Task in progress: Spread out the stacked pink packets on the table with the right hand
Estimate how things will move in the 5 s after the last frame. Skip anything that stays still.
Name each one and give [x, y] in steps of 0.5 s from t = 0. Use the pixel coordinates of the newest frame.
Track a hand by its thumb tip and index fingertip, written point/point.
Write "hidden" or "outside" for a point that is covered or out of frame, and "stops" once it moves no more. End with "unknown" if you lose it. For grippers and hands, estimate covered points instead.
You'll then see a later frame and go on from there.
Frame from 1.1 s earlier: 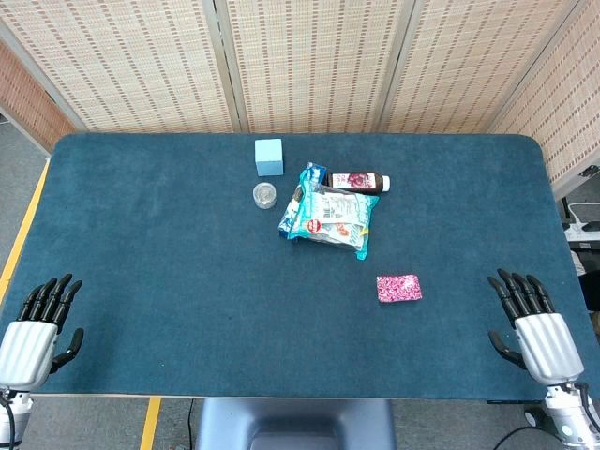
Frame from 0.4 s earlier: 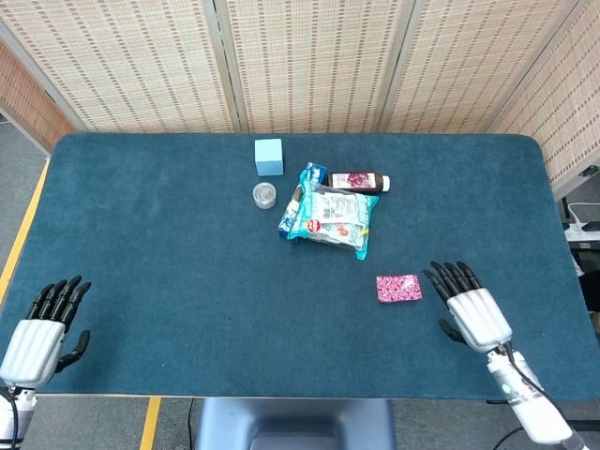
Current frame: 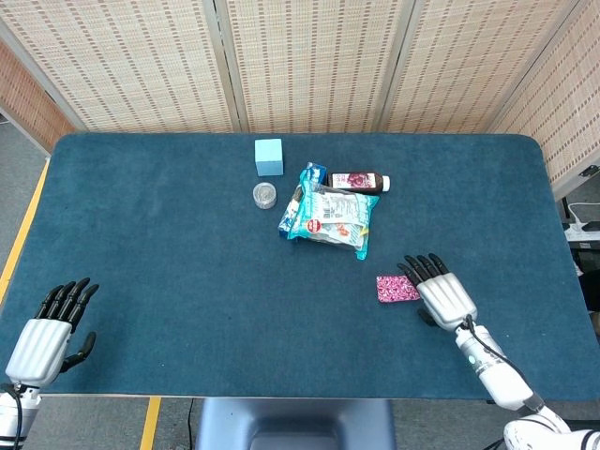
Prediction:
pink patterned packet: [398, 288] [398, 288] [398, 288] [398, 288] [398, 288] [398, 288] [398, 288] [398, 287] [397, 285] [381, 293] [358, 306]
left robot hand: [94, 333]/[98, 285] [95, 333]/[99, 285] [95, 332]/[99, 284] [96, 332]/[101, 284] [97, 333]/[103, 285] [99, 335]/[106, 288] [101, 336]/[108, 289] stops
right robot hand: [419, 309]/[397, 264] [411, 307]/[391, 264] [406, 304]/[388, 265] [403, 304]/[388, 269] [401, 303]/[388, 269] [400, 302]/[387, 270] [399, 300]/[387, 270] [399, 299]/[387, 267] [398, 298]/[387, 265] [384, 306]/[370, 274] [362, 317]/[344, 286]

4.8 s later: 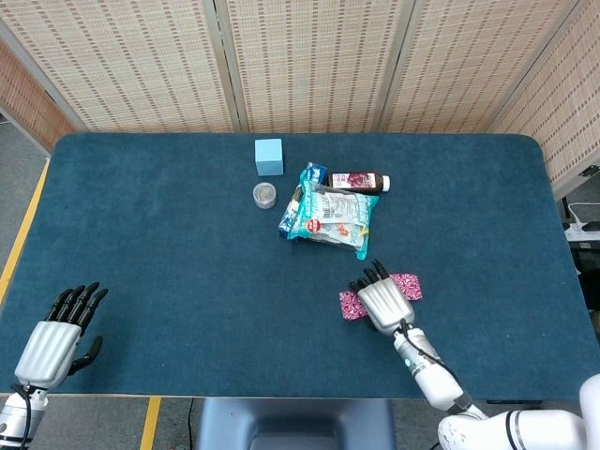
pink patterned packet: [362, 303] [350, 312] stops
pink patterned packet: [399, 288] [399, 288] [399, 288] [399, 288] [399, 288] [399, 289] [400, 290] [400, 289] [399, 287] [395, 294] [391, 334]
left robot hand: [100, 337]/[108, 289] [106, 339]/[116, 292] [108, 340]/[118, 293] stops
right robot hand: [366, 316]/[350, 285] [353, 320]/[333, 287] [387, 305]/[367, 266] [398, 305]/[379, 265] [402, 304]/[386, 269] [400, 303]/[386, 272] [400, 302]/[385, 272] [400, 301]/[385, 270] [399, 300]/[385, 269] [396, 308]/[380, 275] [392, 348]/[373, 318]

